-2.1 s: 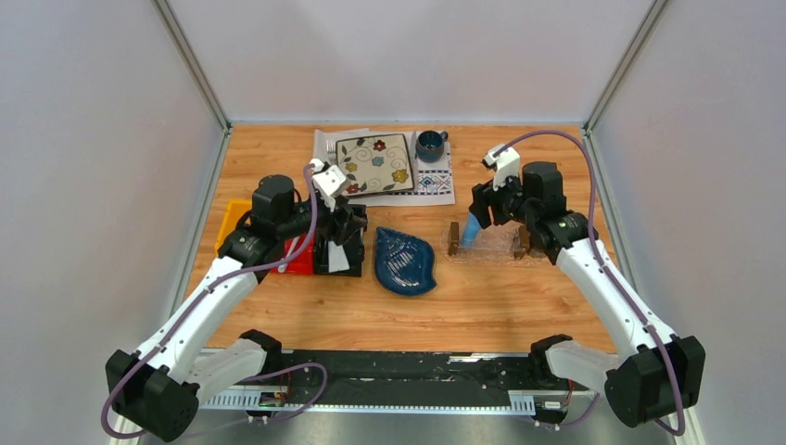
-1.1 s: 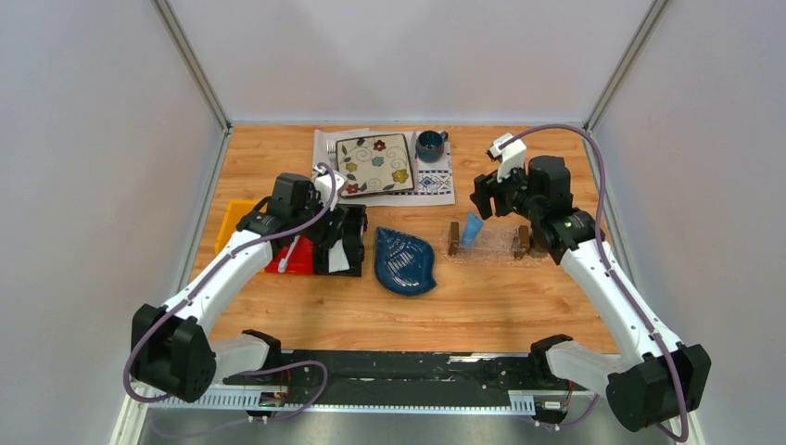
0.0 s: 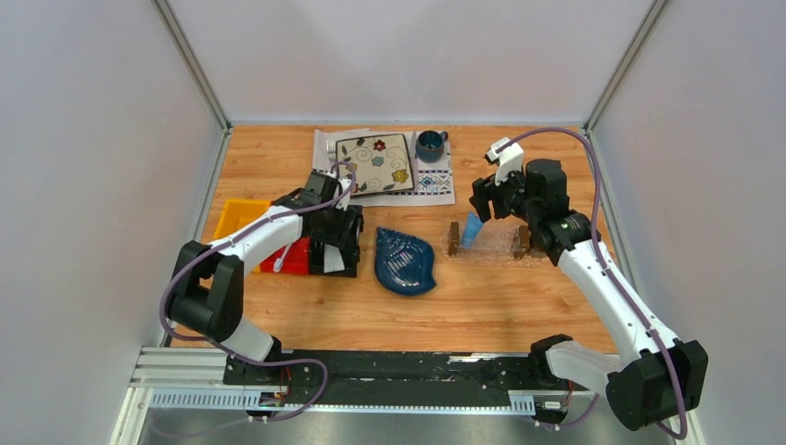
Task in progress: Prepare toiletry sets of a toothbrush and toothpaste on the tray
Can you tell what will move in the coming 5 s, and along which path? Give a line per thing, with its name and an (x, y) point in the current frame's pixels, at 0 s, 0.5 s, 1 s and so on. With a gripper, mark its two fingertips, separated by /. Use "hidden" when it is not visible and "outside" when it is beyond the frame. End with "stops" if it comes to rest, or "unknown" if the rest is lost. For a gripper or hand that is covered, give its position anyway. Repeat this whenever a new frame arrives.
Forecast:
white toothpaste tube: (333, 248) (336, 248) (334, 251) (332, 242) (340, 227) (361, 236) (369, 242) (371, 244) (373, 243) (378, 240) (389, 222)
robot's left gripper: (326, 237)/(346, 243) (328, 238)/(347, 245) (335, 235)/(347, 240) (338, 227)/(343, 230) (349, 208)/(353, 211) (372, 226)/(374, 229) (378, 233)/(379, 237) (381, 237)/(382, 241) (382, 239)/(382, 241) (378, 229)/(383, 245) (360, 205)/(370, 225)
robot's right gripper: (470, 199)/(493, 185) (470, 200)/(493, 186) (470, 200)/(493, 186) (470, 201)/(493, 187) (459, 207)/(481, 188) (428, 226)/(440, 195) (399, 245)/(405, 214) (390, 245)/(394, 216) (388, 237)/(390, 226) (390, 236)/(393, 226) (400, 216)/(404, 208)

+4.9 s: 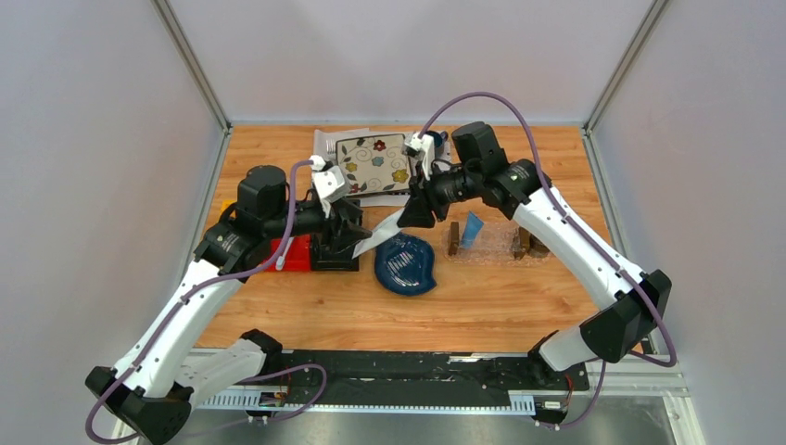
white toothpaste tube: (386, 227) (402, 198) (407, 190) (405, 188) (403, 185) (405, 188) (400, 209) (391, 231) (387, 240) stops
robot's left gripper: (363, 213)/(372, 233) (355, 192)/(368, 213) (366, 187)/(381, 212) (374, 193)/(388, 219) (377, 193)/(390, 216) (385, 207)/(385, 207) (378, 225)/(378, 225) (363, 243)/(363, 243) (359, 251)/(359, 251) (360, 253)/(360, 253) (359, 242)/(361, 253)
robot's right gripper: (399, 223)/(403, 214) (411, 187)/(416, 181) (412, 183)/(417, 179) (412, 178)/(417, 175) (410, 176)/(415, 173) (413, 179)/(418, 176) (425, 190)/(439, 174) (420, 233)/(430, 198) (410, 253)/(417, 215) (401, 252)/(405, 226) (402, 247)/(404, 233)

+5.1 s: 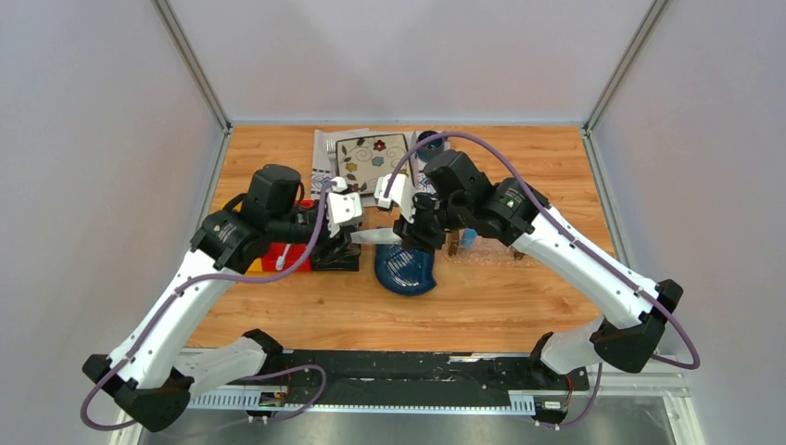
white toothpaste tube: (384, 236) (395, 185) (387, 170) (379, 156) (376, 162) (376, 169) (380, 178) (382, 189) (379, 203) (375, 209) (374, 194)
robot's left gripper: (357, 230)/(361, 250) (334, 190)/(347, 210) (345, 160)/(358, 177) (359, 157)/(366, 180) (357, 154)/(362, 177) (360, 157)/(362, 163) (364, 169)/(364, 169) (368, 181)/(368, 181) (371, 202)/(371, 202) (373, 202)/(373, 202) (367, 173)/(374, 201)
robot's right gripper: (404, 244)/(407, 231) (416, 202)/(422, 192) (408, 176)/(412, 167) (402, 179)/(403, 170) (402, 187)/(402, 178) (400, 193)/(401, 185) (398, 206)/(398, 198) (394, 225)/(398, 202) (385, 238)/(388, 217) (384, 235)/(386, 226) (384, 222)/(386, 214)

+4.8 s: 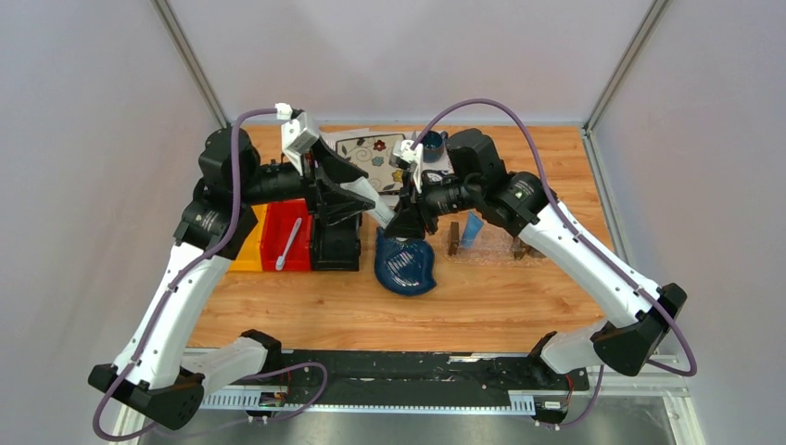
white toothpaste tube: (373, 207) (374, 179) (371, 172) (368, 171) (369, 178) (373, 201) (379, 223) (383, 229) (395, 220) (418, 202) (460, 183)
robot's left gripper: (369, 176)/(375, 202) (371, 169)/(378, 195) (378, 162)/(382, 184) (380, 170)/(382, 181) (382, 178)/(382, 178) (381, 195)/(381, 195) (388, 228)/(388, 228) (391, 235)/(391, 235) (391, 235)/(391, 235) (391, 221)/(392, 239) (380, 209)/(385, 229)
robot's right gripper: (384, 233)/(386, 225) (380, 206)/(382, 198) (372, 204)/(374, 197) (370, 202)/(372, 196) (370, 205)/(374, 193) (389, 212)/(400, 182) (389, 217)/(399, 182) (382, 221)/(389, 194) (380, 217)/(380, 214) (387, 208)/(388, 206) (459, 168)/(460, 167)

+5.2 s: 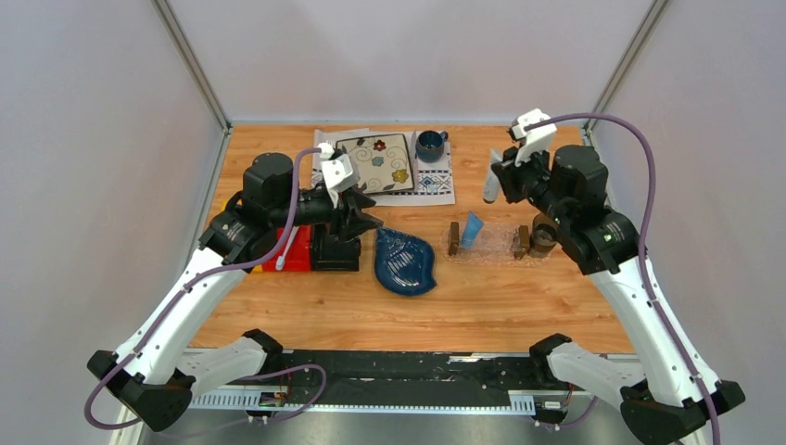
white toothpaste tube: (494, 176) (513, 197) (502, 204) (498, 210) (494, 213) stops
robot's left gripper: (377, 204)/(383, 222) (370, 197)/(378, 214) (364, 191)/(374, 206) stops
robot's right gripper: (494, 165)/(495, 165) (516, 186)/(517, 186) (504, 193)/(506, 193) (499, 198)/(501, 197) (497, 202)/(498, 201) stops

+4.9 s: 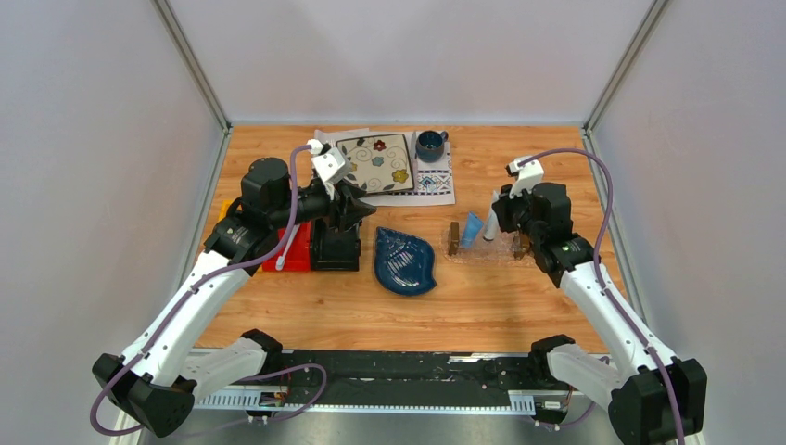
robot's left gripper: (367, 193)/(376, 207) (366, 193)/(376, 207) (367, 193)/(376, 208) (367, 193)/(376, 208) (368, 193)/(376, 208) (368, 195)/(377, 209) (368, 195)/(377, 209) (368, 195)/(376, 210) (368, 196)/(376, 211) (368, 198)/(376, 213) (354, 202)/(363, 216)
robot's right gripper: (494, 205)/(496, 204) (494, 206)/(495, 205) (493, 206)/(495, 206) (493, 207)/(494, 206) (491, 209)/(493, 208) (490, 210)/(492, 210) (488, 213)/(493, 212) (488, 210)/(496, 208) (489, 210)/(495, 209) (489, 214)/(499, 210) (493, 200)/(515, 192)

